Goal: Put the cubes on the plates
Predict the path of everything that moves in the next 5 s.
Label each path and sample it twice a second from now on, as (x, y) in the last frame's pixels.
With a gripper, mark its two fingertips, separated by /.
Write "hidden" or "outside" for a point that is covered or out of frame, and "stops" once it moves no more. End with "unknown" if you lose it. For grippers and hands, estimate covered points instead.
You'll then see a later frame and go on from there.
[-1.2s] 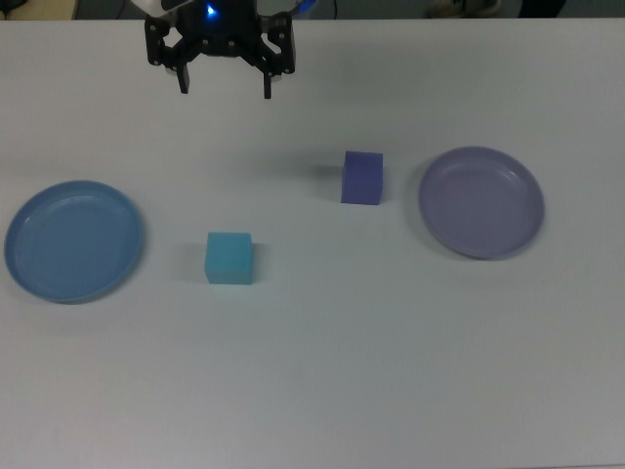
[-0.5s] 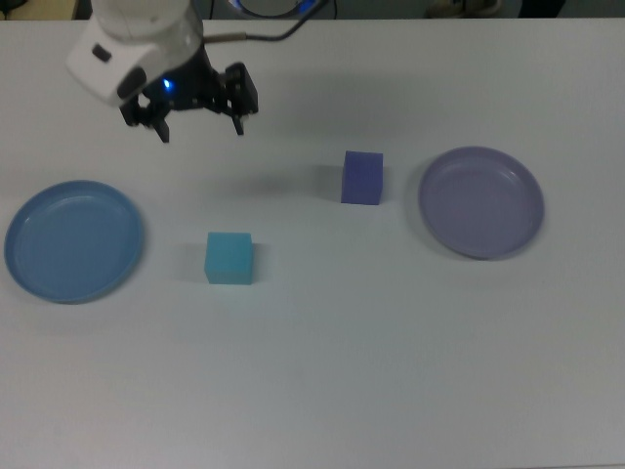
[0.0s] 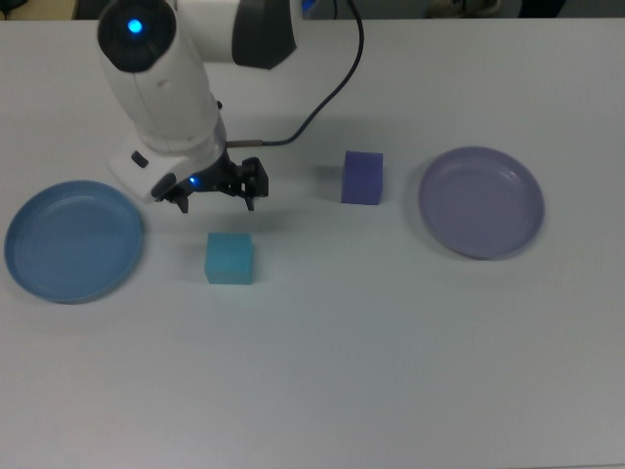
light blue cube: (228, 258) (228, 258) (217, 257) (148, 234) (78, 217) (72, 224) (76, 228) stops
gripper: (188, 208)/(249, 206) (197, 240)/(254, 244) (207, 251)/(246, 255) (130, 214)/(171, 222) (61, 201)/(97, 212) (62, 208)/(100, 219) (24, 205)/(81, 223) (156, 164)/(219, 169) (311, 135)/(370, 129) (323, 170)/(376, 169) (320, 160)/(375, 160)

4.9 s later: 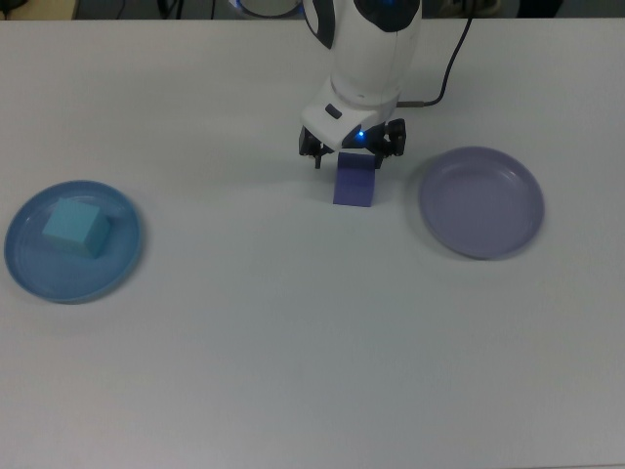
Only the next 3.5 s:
purple cube: (355, 180) (355, 180) (355, 180) (387, 181) (434, 186) (473, 195) (474, 205) (472, 207)
gripper: (321, 165)/(376, 165) (323, 161)/(378, 161) (333, 173)/(380, 173) (347, 181)/(383, 180) (467, 163)/(503, 159) (472, 179)/(509, 175) (466, 164)/(524, 159) (374, 65)/(443, 68)

